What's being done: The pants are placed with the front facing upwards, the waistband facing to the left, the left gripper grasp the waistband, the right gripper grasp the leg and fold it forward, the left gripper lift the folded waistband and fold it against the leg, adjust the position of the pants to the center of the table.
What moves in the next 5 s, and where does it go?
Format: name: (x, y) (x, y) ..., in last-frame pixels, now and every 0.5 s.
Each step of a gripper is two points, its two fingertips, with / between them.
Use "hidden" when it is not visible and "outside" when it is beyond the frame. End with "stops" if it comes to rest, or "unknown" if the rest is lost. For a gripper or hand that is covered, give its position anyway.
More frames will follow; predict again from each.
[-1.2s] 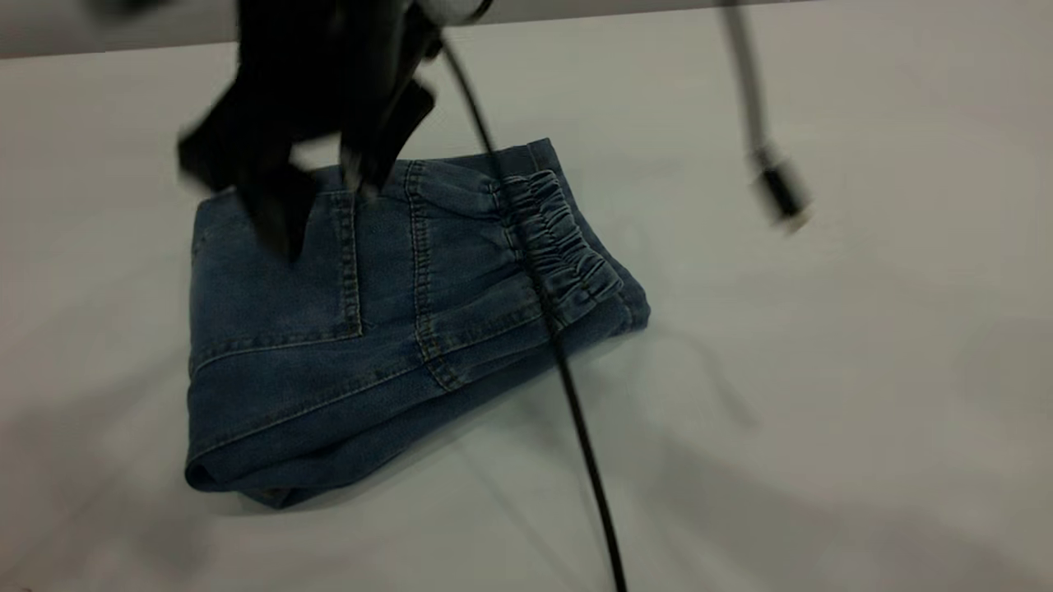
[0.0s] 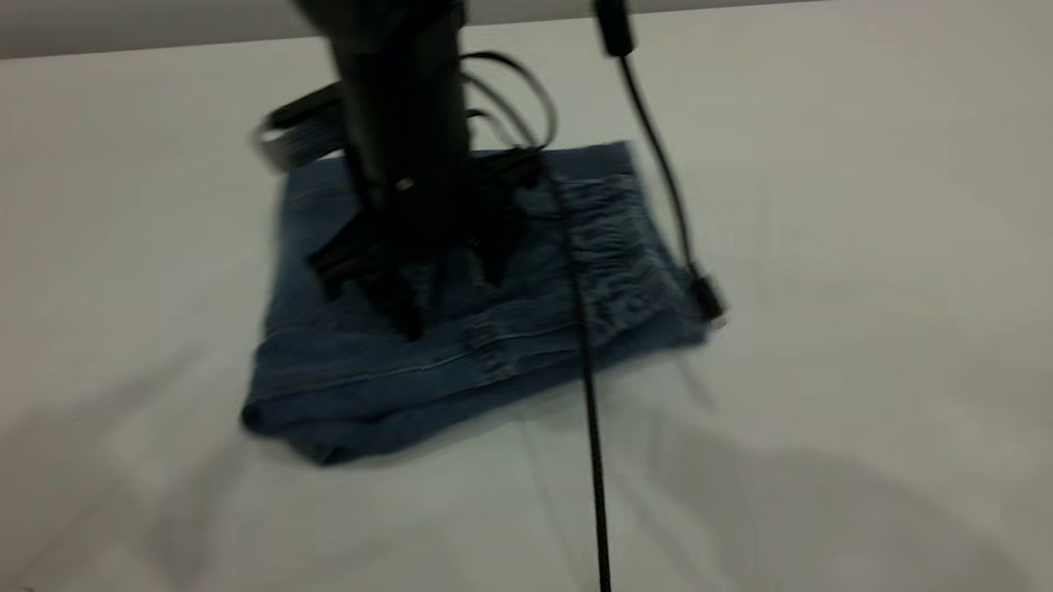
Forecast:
folded blue denim pants: (464, 298) (507, 298) (492, 311) stops
black robot gripper: (413, 337)/(492, 286) (439, 335)/(528, 307) (401, 340)/(496, 314) outside outside outside outside outside outside outside outside

